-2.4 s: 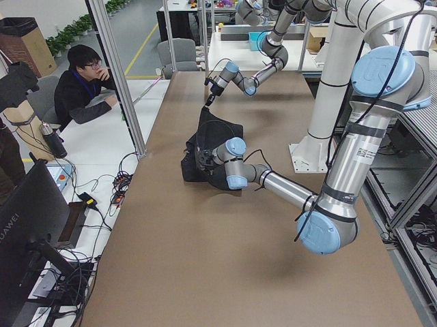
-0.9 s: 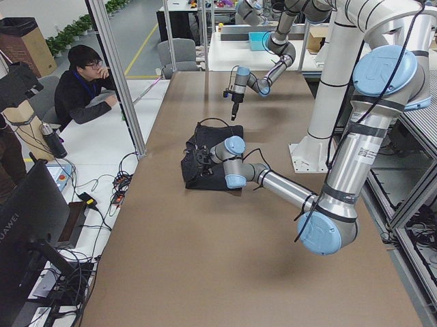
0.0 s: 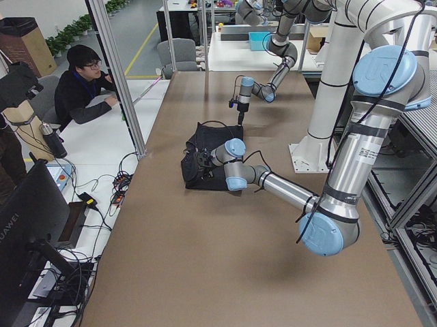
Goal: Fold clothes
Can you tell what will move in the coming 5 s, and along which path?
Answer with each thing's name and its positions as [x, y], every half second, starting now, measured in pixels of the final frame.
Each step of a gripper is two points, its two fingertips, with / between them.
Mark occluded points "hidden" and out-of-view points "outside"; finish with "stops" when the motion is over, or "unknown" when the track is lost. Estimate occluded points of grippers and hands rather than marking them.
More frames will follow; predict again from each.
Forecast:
black shirt: [214, 158] [214, 158] [221, 158] [233, 158] [238, 158] [240, 158] stops
left gripper: [203, 179]/[201, 174] [203, 179]/[201, 174] [203, 180]/[199, 175] [202, 182]/[197, 178] [208, 182]/[203, 178] [217, 182]/[212, 177] [226, 182]/[222, 175] [235, 187]/[230, 181] [234, 196]/[229, 190] [232, 198]/[229, 193] [230, 199]/[229, 196]
right gripper: [239, 125]/[240, 126] [240, 125]/[242, 126] [253, 127]/[255, 128] [274, 131]/[276, 131] [275, 131]/[277, 131] [266, 129]/[269, 129] [257, 127]/[260, 128] [249, 125]/[251, 127] stops

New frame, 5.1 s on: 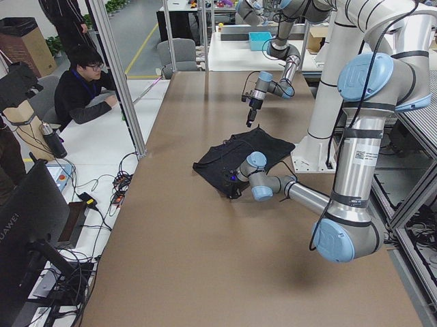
black shirt: [242, 159] [241, 157] [240, 156] [234, 155] [227, 155] [222, 154] [220, 156] [218, 157] stops
left gripper: [230, 200]/[229, 197] [225, 192]/[223, 190] [220, 185]/[218, 183] [206, 177]/[205, 175] [191, 168]/[190, 167] [180, 162]/[179, 160] [181, 160]/[179, 158] [181, 159]/[180, 156] [182, 159]/[181, 155] [185, 163]/[184, 158] [185, 164]/[184, 160]
right gripper: [247, 125]/[249, 127] [247, 126]/[249, 128] [247, 126]/[249, 128] [246, 126]/[249, 128] [246, 126]/[249, 128] [246, 127]/[249, 129] [247, 129]/[250, 131] [249, 130]/[252, 133] [251, 132]/[255, 135] [257, 132]/[261, 139] [259, 134]/[263, 138]

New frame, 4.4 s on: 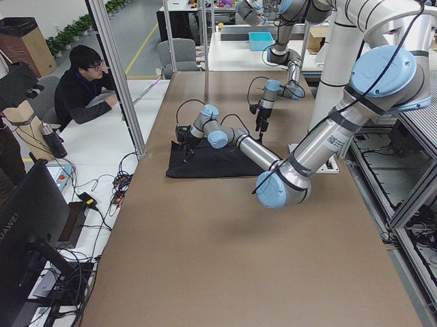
black shirt: [217, 159] [217, 159] [217, 159] [217, 159] [218, 158] [220, 155] [222, 153] [224, 151] [227, 151] [229, 151] [230, 151]
right gripper: [257, 132]/[261, 139] [259, 133]/[263, 138] [260, 137]/[262, 140] [260, 138]/[262, 140] [262, 137]/[263, 138] [263, 132]/[265, 133] [265, 128]/[267, 128] [263, 125]/[265, 126] [255, 127]/[257, 128] [247, 129]/[249, 130] [235, 130]/[238, 131]

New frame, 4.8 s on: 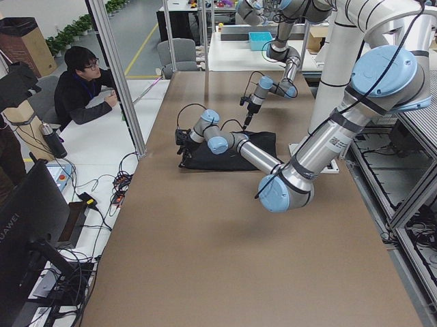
left gripper: [182, 164]/[178, 154] [180, 165]/[177, 153] [177, 166]/[177, 153] [176, 167]/[176, 154] [175, 168]/[175, 155] stops
right gripper: [242, 130]/[244, 131] [228, 130]/[230, 132] [214, 131]/[217, 133] [207, 134]/[210, 136] [201, 136]/[204, 138] [198, 136]/[201, 138] [195, 133]/[197, 135] [192, 130]/[194, 133] [189, 128]/[192, 130] [187, 125]/[190, 127] [190, 128]/[192, 130]

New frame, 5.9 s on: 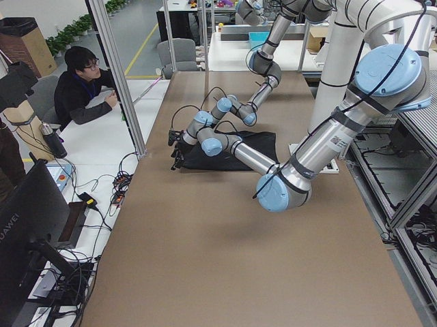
right gripper: [195, 134]/[197, 135] [196, 130]/[198, 132] [196, 127]/[198, 129] [201, 126]/[203, 128] [207, 127]/[210, 128] [215, 127]/[217, 129] [224, 127]/[227, 128] [233, 127]/[235, 128] [240, 127]/[242, 128] [243, 130]/[245, 130] [247, 132]/[249, 133]

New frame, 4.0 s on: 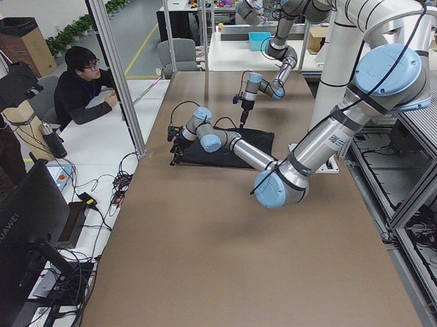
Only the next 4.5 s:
left gripper: [171, 165]/[171, 152] [172, 165]/[171, 152] [172, 164]/[172, 151] [172, 163]/[172, 150] [172, 162]/[172, 149] [172, 162]/[172, 149] [172, 163]/[172, 150] [172, 163]/[172, 151] [181, 159]/[180, 147] [204, 149]/[201, 139]
right gripper: [240, 127]/[242, 128] [244, 130]/[246, 131] [247, 132]/[249, 133] [250, 129]/[252, 130] [253, 128]/[255, 129] [258, 132]/[260, 133] [262, 136]/[264, 137] [264, 139]/[266, 140] [265, 138]/[267, 139] [265, 134]/[268, 135]

